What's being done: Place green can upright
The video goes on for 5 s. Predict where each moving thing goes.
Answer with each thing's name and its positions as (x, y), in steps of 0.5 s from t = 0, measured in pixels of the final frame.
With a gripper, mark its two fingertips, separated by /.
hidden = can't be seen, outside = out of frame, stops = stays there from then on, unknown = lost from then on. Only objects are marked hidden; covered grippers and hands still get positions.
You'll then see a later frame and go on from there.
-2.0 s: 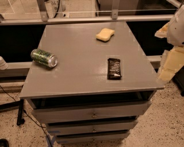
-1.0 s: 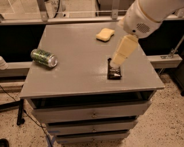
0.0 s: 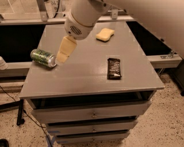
green can: (44, 58) (44, 58) (44, 58) (44, 58) (44, 58) (44, 58) (44, 58) (47, 55) (49, 52) (53, 48) (55, 42)
robot gripper: (58, 63)/(71, 25) (50, 62)/(64, 26) (42, 61)/(57, 26) (33, 64)/(50, 32) (29, 66)/(47, 37) (29, 66)/(48, 40) (29, 65)/(49, 43) (35, 59)/(45, 47) (37, 53)/(46, 42) (39, 45)/(48, 34) (42, 36)/(49, 26)

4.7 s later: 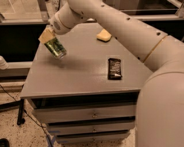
green can: (54, 46) (56, 40) (55, 38) (54, 38) (53, 41) (53, 45) (54, 49) (55, 49) (55, 50) stops
robot gripper: (40, 42)/(48, 31) (43, 33)/(50, 23) (43, 30)/(50, 21) (42, 30)/(49, 20) (41, 35)/(48, 24) (42, 40)/(48, 28) (43, 42)/(50, 31) (44, 43)/(51, 32) (46, 48)/(57, 32) (51, 55)/(67, 30) (59, 58)/(75, 30)

